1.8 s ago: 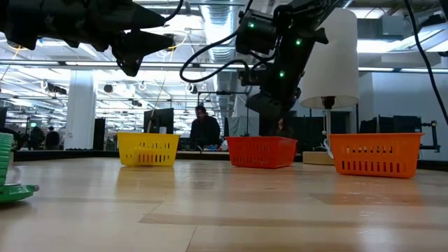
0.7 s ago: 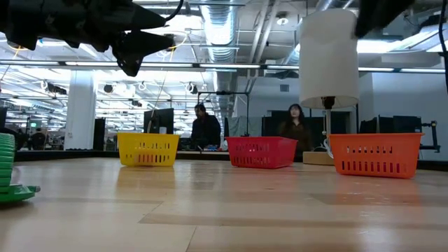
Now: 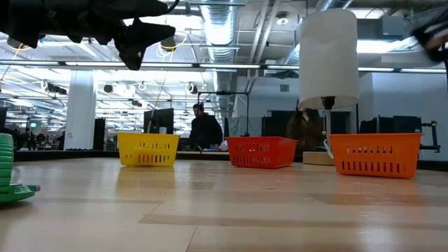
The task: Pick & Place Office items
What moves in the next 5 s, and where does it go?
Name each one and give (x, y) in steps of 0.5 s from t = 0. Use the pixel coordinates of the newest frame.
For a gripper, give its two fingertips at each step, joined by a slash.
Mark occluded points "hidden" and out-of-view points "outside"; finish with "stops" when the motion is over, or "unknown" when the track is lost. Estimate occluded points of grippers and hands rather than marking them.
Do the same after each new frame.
light green tape roll: hidden hidden hidden hidden hidden hidden hidden hidden hidden (297, 71) (282, 54)
robot's left gripper: (174, 30)/(167, 11) (175, 27)/(167, 7) (175, 25)/(167, 5) (175, 25)/(167, 5) (175, 25)/(167, 5) (175, 25)/(167, 5) (175, 26)/(167, 5) (175, 26)/(167, 6) (174, 24)/(165, 3) (167, 7)/outside (199, 0)/outside
robot's right gripper: outside outside outside outside outside outside outside outside outside (312, 90)/(302, 105) (262, 40)/(259, 62)

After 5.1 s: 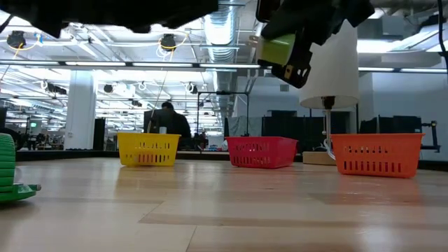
light green tape roll: (277, 48) (279, 43) (269, 25) (264, 19) (261, 21) (260, 23) (255, 44) (243, 64) (208, 67) (178, 89) (164, 113)
robot's left gripper: (217, 7)/(206, 3) (269, 22)/(260, 26) (270, 17)/(261, 21) (271, 11)/(266, 13) (271, 17)/(268, 19) (271, 19)/(268, 21) (267, 38)/(263, 41) (255, 73)/(251, 78) (214, 58)/(212, 58) (179, 100)/(180, 101) (159, 133)/(159, 134)
robot's right gripper: (264, 38)/(261, 61) (269, 32)/(265, 56) (256, 9)/(251, 35) (247, 2)/(243, 28) (246, 7)/(242, 32) (246, 6)/(241, 36) (264, 23)/(257, 64) (308, 66)/(301, 101) (311, 73)/(305, 106) stops

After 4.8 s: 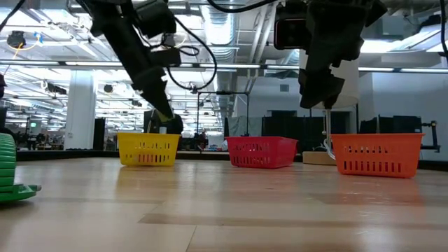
green wristwatch-shaped clock: (6, 170) (7, 171) (8, 171) (8, 171) (8, 171) (8, 171) (13, 176) (21, 179) (36, 172) (48, 167) (50, 165)
robot's left gripper: (169, 115)/(170, 117) (156, 141)/(156, 142) (158, 131)/(157, 133) (163, 73)/(152, 62) (137, 61)/(102, 42) (67, 82)/outside (57, 134)/outside (65, 150)/outside (82, 135)/(26, 153) (94, 131)/(60, 144) (85, 134)/(82, 136)
robot's right gripper: (310, 73)/(305, 106) (309, 72)/(304, 105) (302, 68)/(297, 101) (291, 57)/(281, 91) (288, 53)/(278, 87) (283, 62)/(268, 88) (270, 91)/(251, 109) (267, 85)/(249, 105) (268, 85)/(249, 105) (266, 84)/(250, 105) (273, 81)/(253, 104)

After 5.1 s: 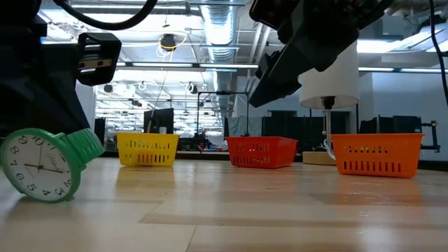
green wristwatch-shaped clock: (50, 165) (118, 150) (172, 160) (174, 163) (179, 163) (190, 158) (193, 146) (203, 122) (219, 92) (235, 77) (264, 89)
robot's left gripper: (86, 134)/(84, 135) (143, 88)/(143, 88) (183, 62)/(183, 62) (181, 108)/(165, 123) (195, 133)/(169, 162) (205, 143)/(192, 160) (207, 144)/(206, 145) (221, 79)/(221, 80) (234, 52)/(234, 53) (227, 53)/(227, 57) (224, 49)/(227, 64)
robot's right gripper: (273, 80)/(254, 104) (248, 55)/(239, 88) (229, 26)/(227, 71) (236, 32)/(232, 76) (238, 34)/(234, 77) (243, 36)/(238, 80) (246, 43)/(241, 85) (235, 47)/(236, 88) (213, 33)/(216, 72) (218, 57)/(218, 60) (245, 75)/(246, 76)

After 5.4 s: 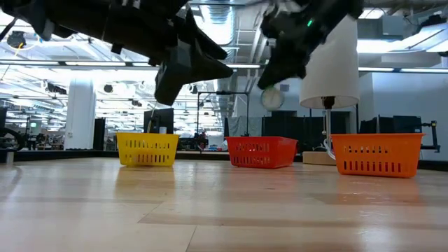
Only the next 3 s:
green wristwatch-shaped clock: (272, 94) (270, 141) hidden hidden hidden hidden hidden
robot's left gripper: (225, 55)/(230, 71) (225, 58)/(230, 72) (208, 40)/(215, 51) outside outside (104, 15)/(104, 15) (106, 18)/(106, 18)
robot's right gripper: (260, 86)/(261, 86) (263, 144)/(264, 144) (273, 118)/(277, 118) (294, 29)/(294, 34) outside (353, 14)/(353, 14) (364, 40)/(364, 40)

